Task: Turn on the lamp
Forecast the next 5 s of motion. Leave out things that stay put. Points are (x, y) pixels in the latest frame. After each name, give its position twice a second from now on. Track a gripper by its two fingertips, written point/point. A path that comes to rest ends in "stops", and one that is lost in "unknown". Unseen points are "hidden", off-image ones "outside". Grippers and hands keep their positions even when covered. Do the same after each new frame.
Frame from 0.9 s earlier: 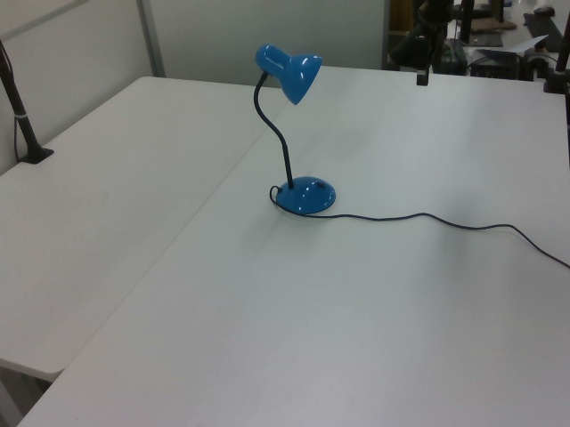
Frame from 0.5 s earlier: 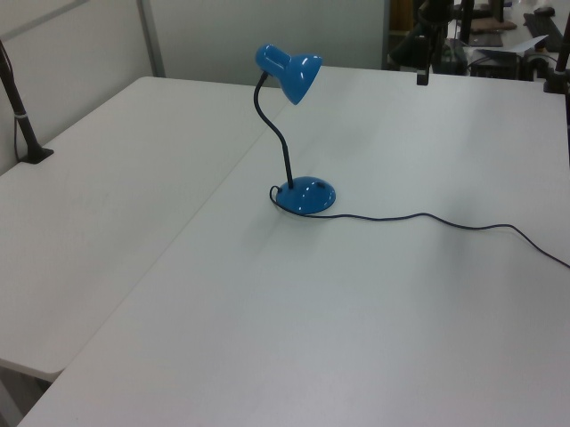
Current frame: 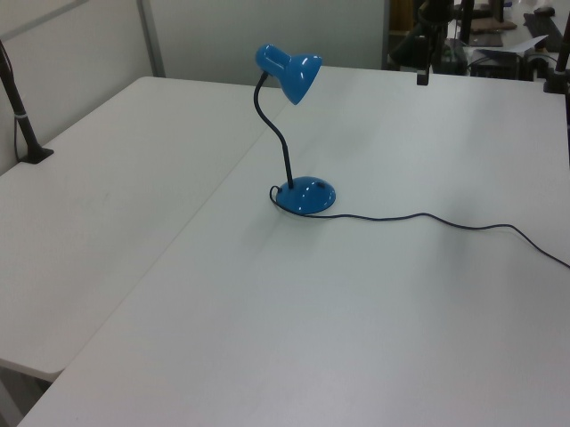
gripper: (436, 64)/(423, 84) (432, 75)/(428, 83) (430, 79)/(430, 79) (430, 79)/(430, 80) (417, 92)/(417, 93) (380, 125)/(380, 126) (350, 152)/(350, 152) (326, 169)/(326, 170) (320, 178)/(320, 179) stops

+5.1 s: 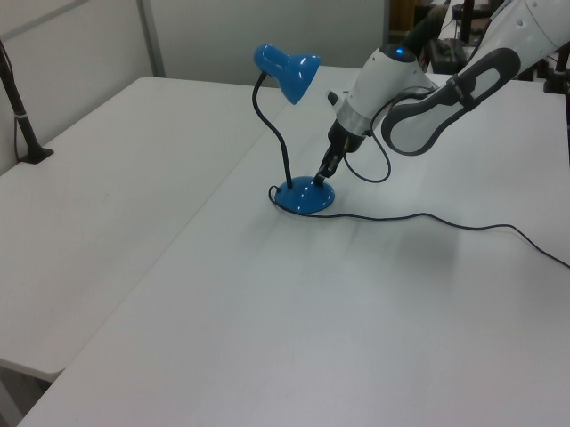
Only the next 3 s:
gripper: (318, 181)/(318, 181) (318, 181)/(318, 181) (315, 178)/(315, 178) (344, 168)/(344, 168) (401, 128)/(400, 129) (425, 97)/(421, 106) (433, 69)/(421, 89)

